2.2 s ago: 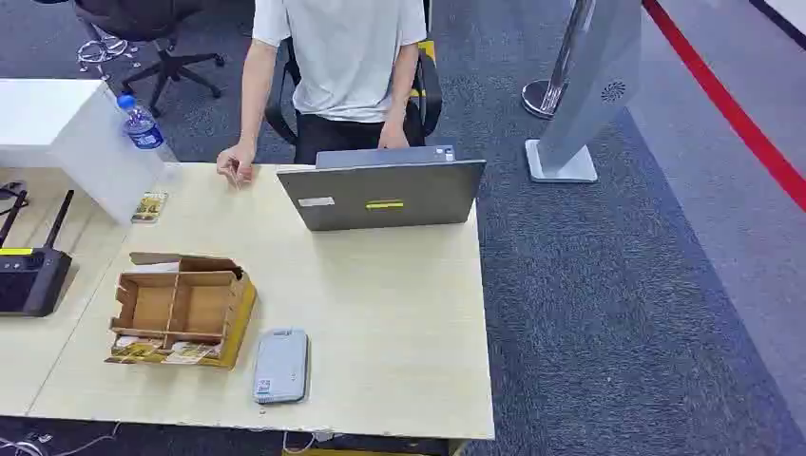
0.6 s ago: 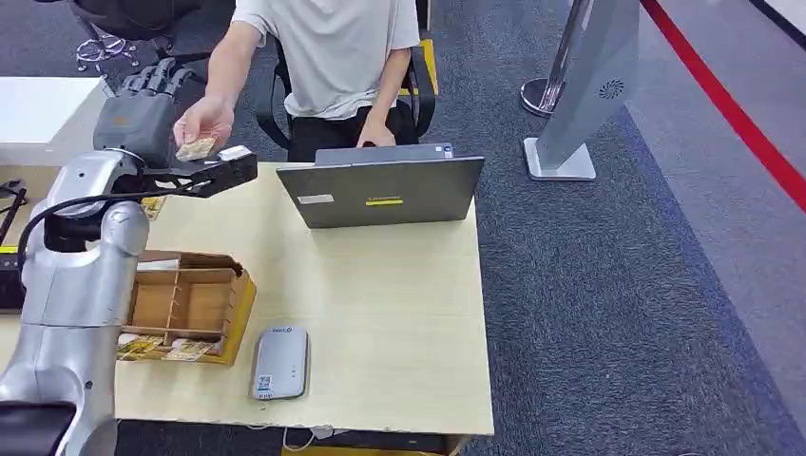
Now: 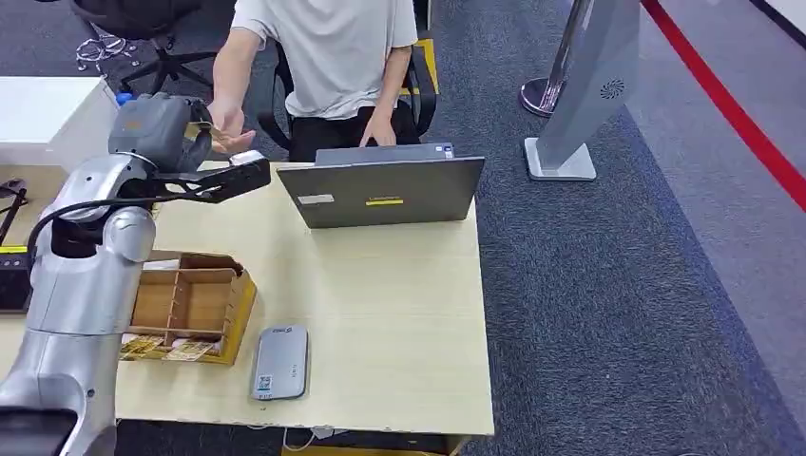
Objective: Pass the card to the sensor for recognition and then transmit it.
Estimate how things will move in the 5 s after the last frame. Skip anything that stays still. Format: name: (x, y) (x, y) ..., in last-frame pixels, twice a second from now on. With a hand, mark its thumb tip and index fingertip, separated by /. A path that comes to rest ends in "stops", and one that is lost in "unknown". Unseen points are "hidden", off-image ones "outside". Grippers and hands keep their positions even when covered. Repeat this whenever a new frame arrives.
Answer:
small illustrated card: (199, 134) (209, 132) (229, 267) (247, 320) hidden hidden hidden hidden hidden hidden (217, 136)
robot hand: (205, 134)/(205, 118) (212, 136)/(209, 118) (244, 263)/(248, 249) (259, 326)/(264, 312) (254, 351)/(261, 339) (249, 372)/(258, 361) (255, 370)/(264, 359) (264, 351)/(270, 338) (246, 274)/(249, 260) (229, 197)/(227, 181) (216, 141)/(211, 112)
human hand on the left: (214, 131)/(210, 146) (331, 137)/(324, 145) (322, 131)/(316, 142) (322, 130)/(316, 141) (324, 131)/(317, 142) (325, 132)/(319, 144) (326, 132)/(320, 144) (324, 132)/(317, 144) (316, 133)/(305, 143) (307, 134)/(292, 143) (299, 135)/(283, 143)
human hand on the right: (361, 145)/(378, 151) (395, 99)/(399, 110) (395, 97)/(401, 108) (392, 87)/(398, 99) (387, 86)/(392, 99) (384, 86)/(389, 99) (386, 85)/(394, 96) (374, 82)/(382, 92) (322, 102)/(322, 102) (270, 122)/(262, 113) (231, 142)/(219, 128)

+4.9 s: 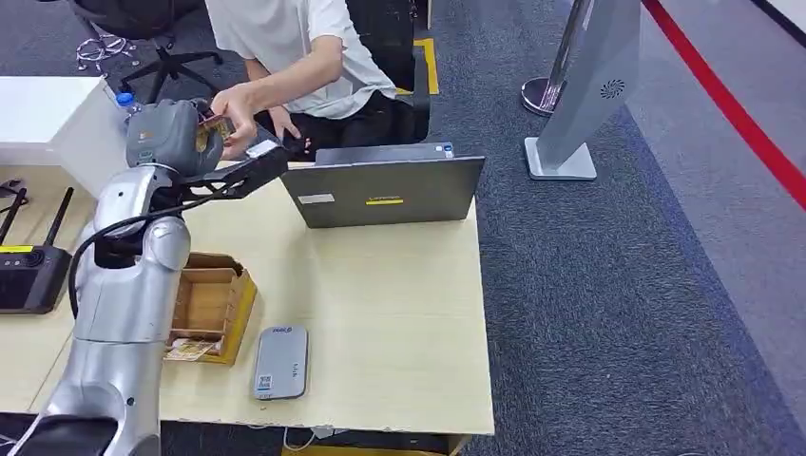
small illustrated card: (214, 130) (229, 159) (254, 182) (268, 195) stops
robot hand: (215, 135)/(210, 118) (220, 164)/(215, 88) (224, 255)/(226, 173) (218, 324)/(225, 238) (197, 358)/(209, 273) (176, 393)/(193, 307) (181, 397)/(193, 312) (189, 390)/(197, 308) (190, 378)/(195, 299) (178, 370)/(181, 292) (178, 368)/(184, 293)
human hand on the left: (300, 135)/(282, 142) (298, 135)/(285, 144) (301, 134)/(291, 144) (306, 134)/(298, 145) (315, 134)/(306, 147) (325, 135)/(315, 150) (324, 132)/(316, 149) (333, 142)/(324, 150) stops
human hand on the right: (228, 139)/(214, 121) (243, 154)/(237, 157) (249, 142)/(252, 150) (252, 135)/(261, 145) outside outside outside outside outside outside outside

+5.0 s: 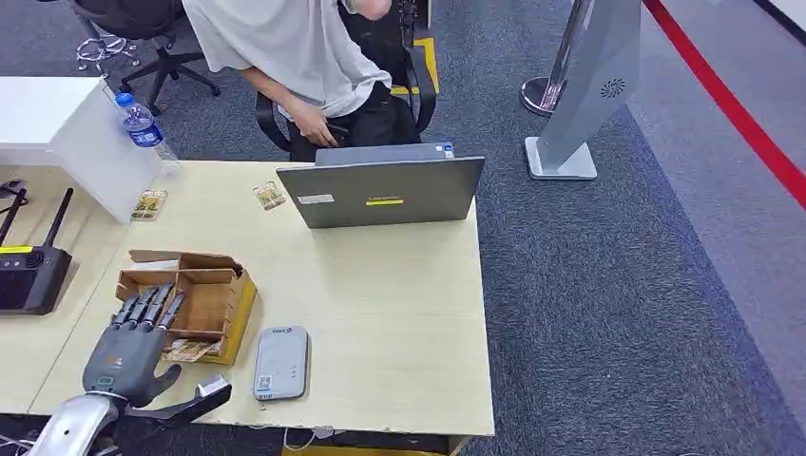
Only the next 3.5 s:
small illustrated card: (188, 351) (188, 351) (188, 347) (186, 334) (181, 318) (187, 270) (195, 214) (201, 169)
robot hand: (178, 368)/(184, 293) (181, 365)/(186, 295) (181, 355)/(185, 320) (174, 340)/(181, 325) (162, 325)/(176, 306) (167, 276)/(173, 235) (176, 218)/(170, 150) (183, 171)/(167, 82)
human hand on the right: outside (354, 144)/(377, 147) (353, 144)/(376, 150) (319, 128)/(334, 140) (262, 100)/(264, 122) (242, 116)/(243, 136) (231, 143)/(234, 158) (223, 165)/(227, 175)

